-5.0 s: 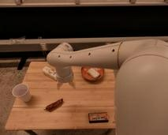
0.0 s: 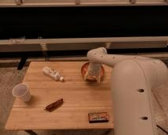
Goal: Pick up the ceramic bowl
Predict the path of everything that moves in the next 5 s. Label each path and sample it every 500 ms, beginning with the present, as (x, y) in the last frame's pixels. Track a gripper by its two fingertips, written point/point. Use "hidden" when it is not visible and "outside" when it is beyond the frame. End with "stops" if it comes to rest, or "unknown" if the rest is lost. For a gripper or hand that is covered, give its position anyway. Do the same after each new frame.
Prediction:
robot's right gripper: (85, 79)/(96, 81) (89, 81)/(92, 81) (87, 78)/(92, 79) (86, 72)/(101, 74) (90, 70)/(105, 72) (93, 71)/(108, 74) (96, 74)/(107, 76) (98, 73)/(101, 73) (96, 72)/(101, 73) (93, 69)/(107, 71) (93, 73)/(108, 74)

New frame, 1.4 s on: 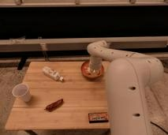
robot's right gripper: (86, 74)/(99, 75) (89, 70)/(104, 72) (92, 71)/(107, 73) (95, 74)/(108, 76) (98, 73)/(103, 74) (97, 72)/(100, 73) (94, 69)/(106, 71) (93, 73)/(108, 74) (96, 75)/(105, 76) (101, 76)/(102, 76) (100, 73)/(101, 73)

